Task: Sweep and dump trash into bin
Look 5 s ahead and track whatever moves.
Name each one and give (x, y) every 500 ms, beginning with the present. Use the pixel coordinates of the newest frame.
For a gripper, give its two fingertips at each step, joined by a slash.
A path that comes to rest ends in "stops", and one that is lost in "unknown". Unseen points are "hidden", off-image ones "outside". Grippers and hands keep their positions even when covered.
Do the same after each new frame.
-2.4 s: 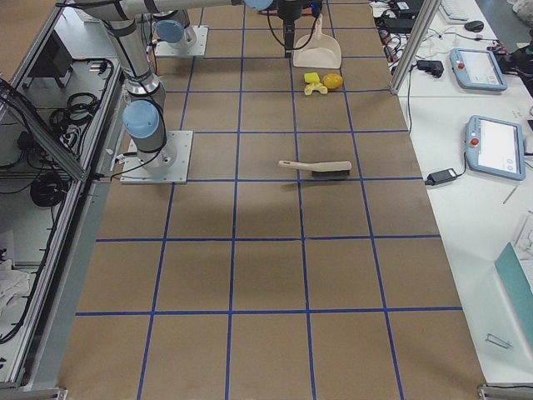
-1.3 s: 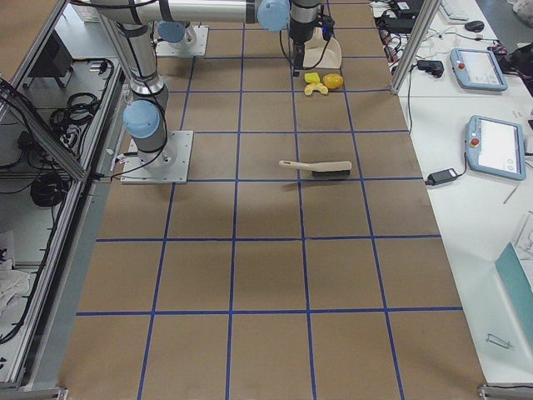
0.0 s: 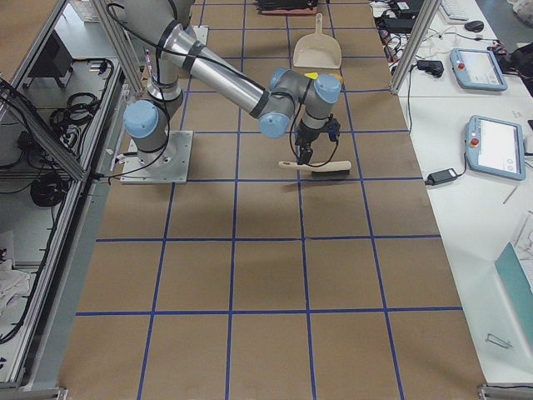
beige hand brush: (321, 168) (321, 168) (321, 168) (321, 168) (321, 164) (322, 156) (320, 141) (317, 123) (313, 105) (311, 96) (310, 92)
robot's left gripper: (326, 6)/(311, 12) (332, 14)/(315, 18) (331, 19)/(313, 20) (330, 22)/(313, 22) (329, 26)/(311, 26) (326, 30)/(309, 29) (325, 34)/(309, 32) (325, 38)/(308, 36) (324, 41)/(308, 39) (322, 41)/(310, 40) (319, 42)/(314, 41)
robot's right gripper: (297, 145)/(299, 164) (292, 155)/(295, 173) (290, 160)/(292, 174) (289, 165)/(290, 172) (291, 165)/(291, 171) (291, 154)/(292, 159) (291, 130)/(291, 134) (286, 110)/(287, 113) (284, 96)/(284, 98) (283, 89)/(283, 91) (282, 84)/(282, 86)

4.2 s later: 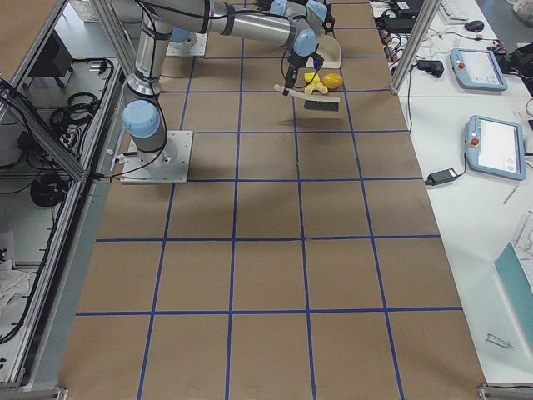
beige hand brush: (312, 99) (311, 95) (309, 90) (308, 87) (309, 85) (310, 83) (309, 80) (308, 77) (307, 73) (307, 69) (308, 64)
yellow sponge block: (311, 78) (311, 78) (311, 78) (312, 77) (312, 76) (313, 75) (312, 71) (311, 68) (310, 64) (309, 60) (309, 55)
robot's right gripper: (284, 93)/(284, 95) (282, 87)/(282, 89) (282, 83)/(282, 86) (282, 82)/(282, 84) (284, 79)/(284, 82) (285, 77)/(284, 80) (284, 75)/(284, 78) (282, 72)/(282, 75) (281, 69)/(280, 72) (281, 65)/(281, 68) (281, 59)/(281, 63)

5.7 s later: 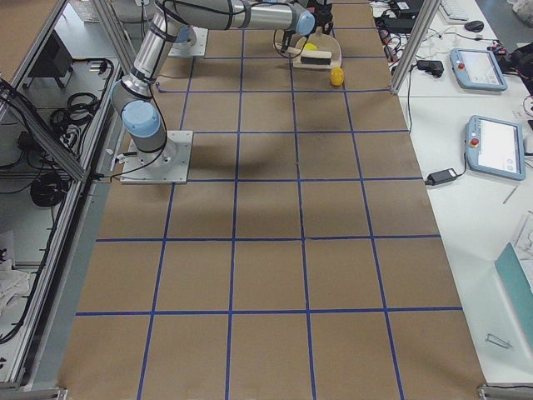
beige hand brush: (310, 56) (311, 56) (318, 59) (327, 65) (340, 77) (343, 82) (338, 81) (334, 80) (330, 78) (328, 74) (326, 70)
orange oval toy food: (336, 77) (336, 77) (336, 77) (336, 76) (336, 74) (336, 73) (335, 72) (334, 71) (332, 68) (329, 65) (326, 61)
robot's right gripper: (283, 49)/(282, 53) (284, 50)/(284, 54) (288, 55)/(287, 58) (300, 62)/(301, 66) (313, 78)/(315, 82) (323, 89)/(325, 93) (320, 90)/(323, 94) (313, 85)/(315, 89) (304, 79)/(306, 83) (300, 74)/(302, 78) (301, 71)/(303, 74)

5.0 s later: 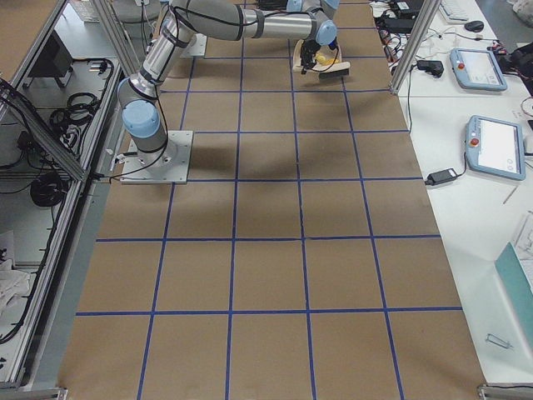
beige hand brush: (326, 70) (323, 66) (320, 62) (318, 59) (317, 56) (316, 56) (316, 58) (318, 70) (320, 84) (320, 105) (322, 129)
orange oval toy food: (326, 61) (326, 58) (326, 56) (327, 54) (327, 52) (327, 52) (327, 53) (330, 54) (332, 55) (335, 54) (336, 46)
robot's right gripper: (301, 71)/(303, 74) (298, 66)/(299, 70) (294, 59)/(295, 63) (292, 54)/(292, 58) (291, 49)/(290, 53) (291, 45)/(290, 49) (291, 50)/(290, 54) (291, 58)/(290, 62) (292, 73)/(291, 77) (290, 94)/(289, 99) (290, 127)/(291, 132)

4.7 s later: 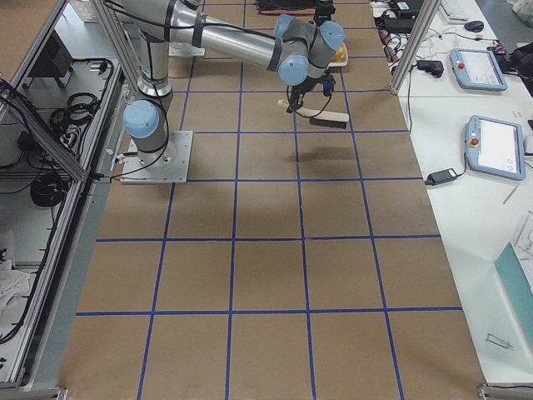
beige hand brush: (320, 116) (325, 140) (329, 164) (326, 167) (324, 169) stops
beige dustpan: (324, 47) (326, 37) (327, 27) (322, 8) hidden hidden hidden hidden hidden hidden hidden
orange oval toy food: (336, 53) (336, 41) (337, 30) hidden hidden hidden hidden hidden hidden hidden hidden
robot's left gripper: (321, 44)/(319, 44) (322, 39)/(320, 39) (322, 24)/(320, 24) (318, 1)/(316, 1) outside outside outside outside stops
robot's right gripper: (289, 108)/(289, 113) (294, 141)/(294, 146) (298, 160)/(298, 165) (295, 164)/(295, 170) (294, 165)/(294, 171) (294, 165)/(294, 171) (294, 164)/(294, 173) (294, 163)/(295, 173) (295, 163)/(295, 173) (303, 155)/(304, 171) (305, 133)/(307, 153)

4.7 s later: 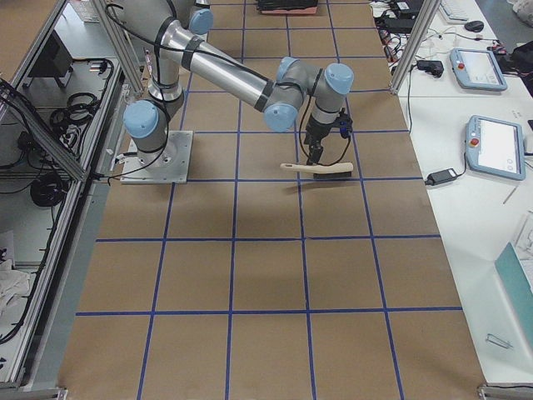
beige dustpan: hidden hidden hidden hidden hidden hidden hidden (314, 27) (314, 34) (314, 43) (314, 49)
robot's left gripper: outside outside outside outside outside outside outside (308, 11)/(306, 11) (312, 31)/(310, 31) (313, 38)/(311, 38) (314, 40)/(312, 40)
robot's right gripper: (306, 146)/(309, 165) (301, 117)/(303, 136) (299, 75)/(299, 92) (294, 50)/(293, 65) (291, 45)/(290, 61) stops

